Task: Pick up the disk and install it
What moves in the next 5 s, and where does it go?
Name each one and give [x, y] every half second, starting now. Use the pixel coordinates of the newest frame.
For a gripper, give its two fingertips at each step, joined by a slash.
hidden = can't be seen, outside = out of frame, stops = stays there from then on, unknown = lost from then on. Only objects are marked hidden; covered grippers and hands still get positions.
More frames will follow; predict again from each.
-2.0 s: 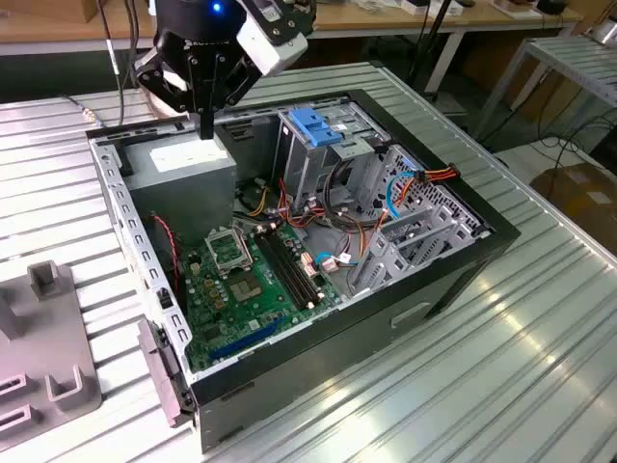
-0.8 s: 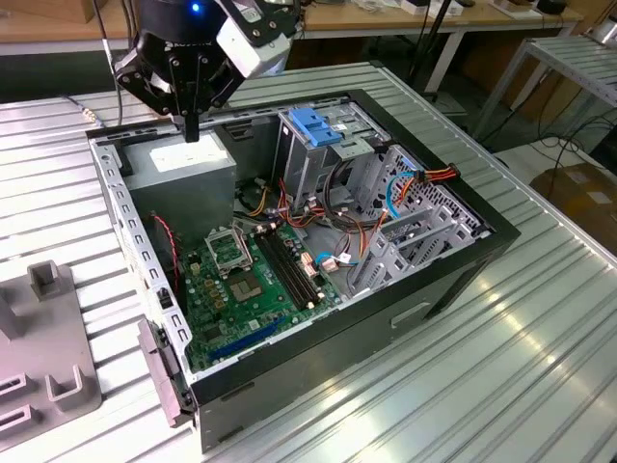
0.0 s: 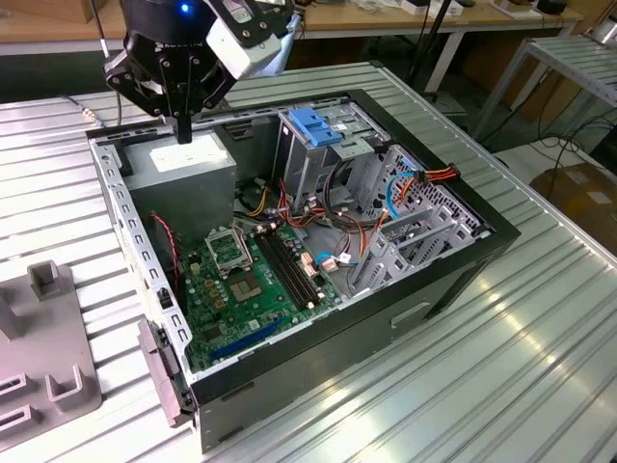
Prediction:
gripper: [185, 142]/[185, 142] [181, 142]/[181, 142] [177, 143]/[177, 143] [171, 145]/[170, 145] [166, 146]/[166, 146] [162, 146]/[162, 146] [158, 147]/[158, 147] [153, 148]/[153, 148] [148, 149]/[148, 149] [143, 150]/[143, 150] [139, 151]/[138, 151]

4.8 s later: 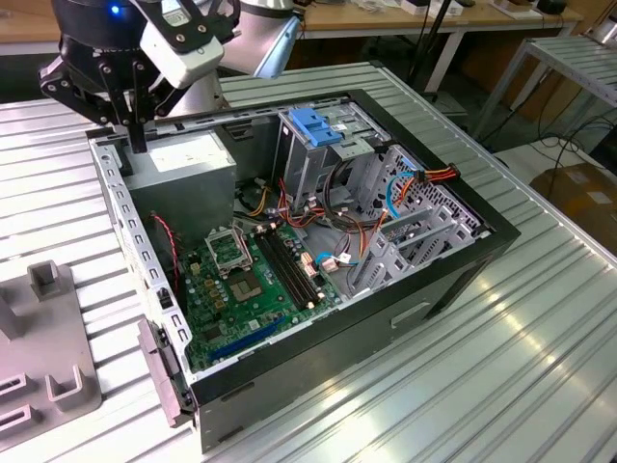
gripper: [140, 151]/[140, 151] [136, 152]/[136, 152] [131, 153]/[130, 153] [124, 154]/[124, 154] [118, 155]/[118, 155] [113, 157]/[113, 157] [107, 158]/[107, 158] [102, 159]/[102, 159] [97, 160]/[97, 160] [92, 161]/[92, 161] [84, 162]/[84, 162]

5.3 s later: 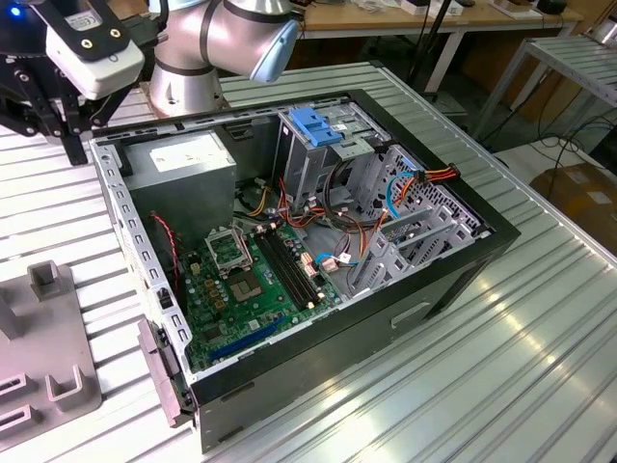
gripper: [80, 163]/[80, 163] [74, 164]/[74, 165] [67, 166]/[67, 166] [61, 167]/[61, 167] [55, 168]/[55, 168] [49, 170]/[49, 170] [41, 171]/[41, 171] [33, 173]/[33, 173] [26, 174]/[26, 174] [20, 176]/[20, 176] [12, 177]/[12, 177]

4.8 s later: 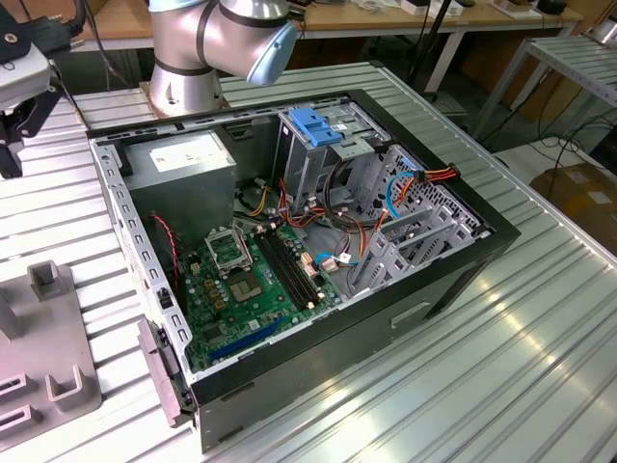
gripper: [15, 177]/[15, 177] [9, 178]/[9, 178] [1, 179]/[1, 179] outside outside outside outside outside outside outside outside

